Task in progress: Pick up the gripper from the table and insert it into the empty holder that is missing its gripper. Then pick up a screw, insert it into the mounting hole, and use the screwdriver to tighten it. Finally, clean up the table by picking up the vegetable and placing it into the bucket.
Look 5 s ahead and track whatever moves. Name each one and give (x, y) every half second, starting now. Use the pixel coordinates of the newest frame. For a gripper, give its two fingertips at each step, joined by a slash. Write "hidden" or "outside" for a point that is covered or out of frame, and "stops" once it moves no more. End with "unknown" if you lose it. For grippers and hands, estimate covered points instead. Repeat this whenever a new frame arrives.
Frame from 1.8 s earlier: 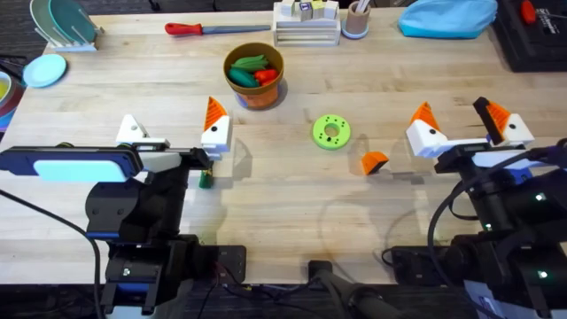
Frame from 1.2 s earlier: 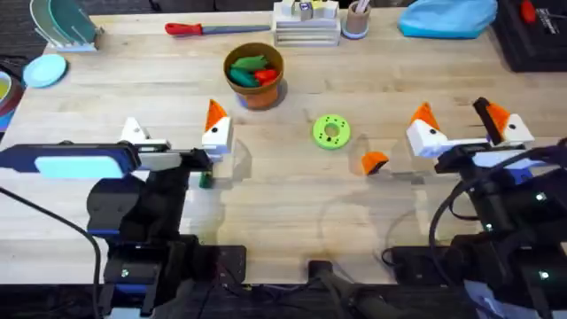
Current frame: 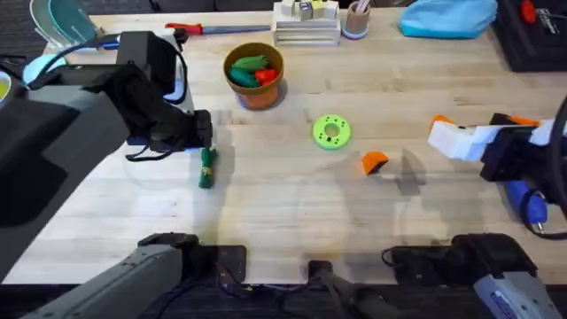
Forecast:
left gripper: (146, 134)/(206, 125) (221, 93)/(293, 103) (226, 92)/(302, 110) (232, 91)/(312, 116) (237, 90)/(321, 123) (238, 104)/(317, 139) (239, 118)/(313, 155) stops
right gripper: (437, 116)/(494, 115) (437, 116)/(494, 115) (437, 116)/(494, 115) (437, 116)/(494, 115) (437, 116)/(494, 115) (437, 116)/(494, 115) (437, 116)/(494, 115) (435, 112)/(489, 112) (416, 123)/(464, 122) (381, 153)/(416, 144) (366, 166)/(388, 151)

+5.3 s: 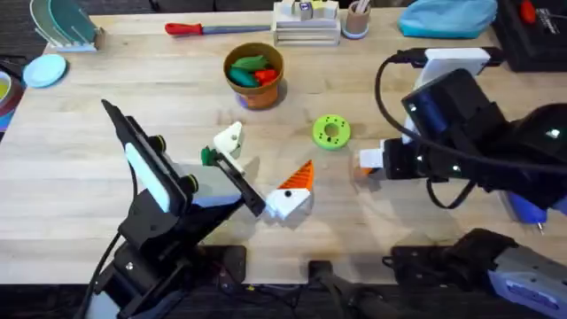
orange gripper finger: (375, 162) (372, 162) (338, 118) (290, 137) (277, 140) (271, 138) (265, 138) (258, 140) (257, 140) (264, 144) (266, 144)
left gripper: (239, 122)/(312, 159) (239, 122)/(312, 159) (239, 122)/(312, 159) (250, 126)/(319, 172) (251, 126)/(320, 173) (250, 126)/(319, 171) (247, 126)/(317, 168) (245, 125)/(314, 164) (245, 125)/(315, 164) (288, 136)/(322, 177) (290, 136)/(323, 178)
right gripper: (365, 170)/(381, 151) (364, 166)/(372, 157) (335, 122)/(341, 116) (288, 135)/(295, 140) (275, 135)/(282, 143) (271, 132)/(278, 141) (262, 131)/(270, 141) (250, 132)/(259, 144) (247, 128)/(260, 146) (246, 128)/(267, 149) (260, 121)/(283, 140)

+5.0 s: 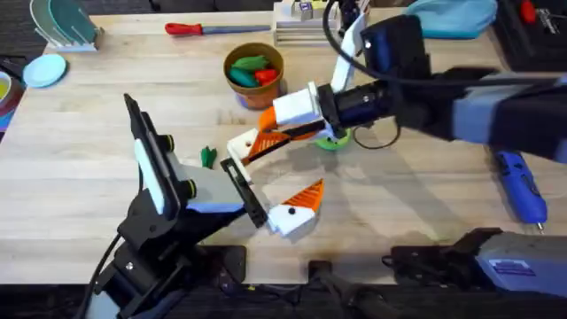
right gripper: (260, 121)/(283, 140) (315, 136)/(330, 126) (317, 150)/(325, 133) (321, 148)/(326, 136) (324, 142)/(327, 137) (318, 124)/(321, 121) (303, 109)/(305, 106) (261, 122)/(264, 120) (251, 130)/(254, 127) (249, 136)/(252, 133) (248, 142)/(250, 140)

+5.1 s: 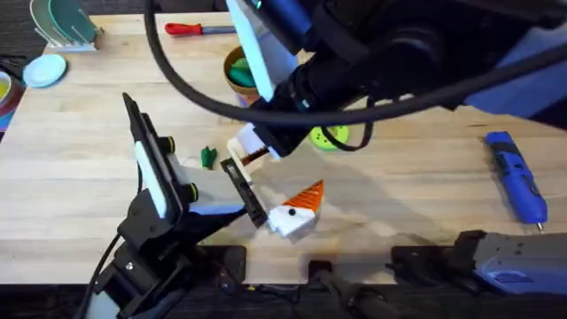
orange gripper finger: (267, 144) (266, 144) (266, 144) (266, 144) (272, 150) (278, 157) (282, 161) stops
small black screw: hidden hidden hidden (248, 143) (254, 151) (259, 160) (262, 165) stops
left gripper: (290, 137)/(323, 180) (289, 137)/(323, 179) (289, 137)/(323, 179) (289, 136)/(323, 178) (295, 144)/(317, 170) (301, 151)/(310, 162) (305, 155)/(306, 157) stops
right gripper: (247, 144)/(250, 141) (265, 143)/(274, 131) (282, 142)/(299, 121) (299, 142)/(323, 111) (342, 143)/(368, 117) (385, 144)/(413, 123) (441, 124)/(468, 109) (490, 102)/(514, 90) (498, 128)/(528, 113) (497, 152)/(532, 137) (485, 160)/(525, 143)

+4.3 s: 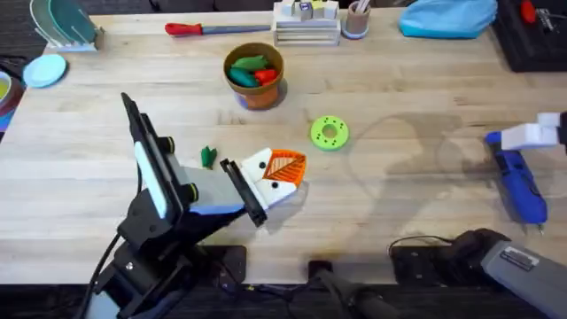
blue electric screwdriver: (517, 180) (517, 180) (517, 180) (517, 180) (516, 179) (504, 171) (479, 133) (468, 72) (417, 63) (356, 66) (294, 69)
right gripper: (502, 149)/(535, 134) (490, 157)/(528, 141) (478, 164)/(521, 148) (476, 165)/(519, 149) (481, 161)/(515, 149) (481, 150)/(506, 143) (462, 112)/(487, 107) (467, 37)/(491, 34) (414, 34)/(440, 25) (348, 49)/(375, 31) (281, 64)/(310, 38)

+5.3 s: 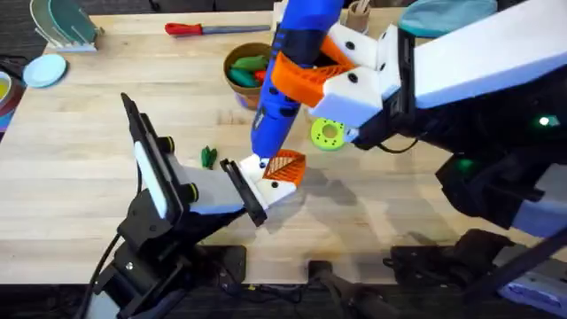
orange gripper finger: (282, 161) (282, 161) (282, 161) (282, 161) (282, 161) (282, 161) (282, 161) (282, 161) (277, 157) (269, 150) hidden
small black screw: (262, 165) (262, 165) (262, 165) (262, 165) (262, 165) (262, 165) (262, 165) (262, 165) (258, 159) (252, 151) hidden
blue electric screwdriver: (291, 74) (291, 76) (289, 80) (290, 78) (324, 83) (368, 90) (411, 98) (409, 103) (400, 104) stops
left gripper: (305, 155)/(306, 157) (305, 155)/(306, 157) (305, 155)/(306, 157) (305, 155)/(306, 157) (305, 155)/(306, 157) (305, 155)/(306, 157) (305, 155)/(306, 157) (304, 155)/(305, 156) (300, 150)/(309, 160) (272, 140)/(301, 161) (218, 130)/(267, 145)
right gripper: (275, 71)/(306, 43) (274, 73)/(304, 45) (272, 74)/(300, 48) (273, 74)/(301, 47) (301, 77)/(325, 53) (336, 81)/(354, 62) (371, 85)/(384, 71) (376, 109)/(388, 74) (370, 129)/(388, 73) (361, 126)/(390, 66) (356, 108)/(387, 54)

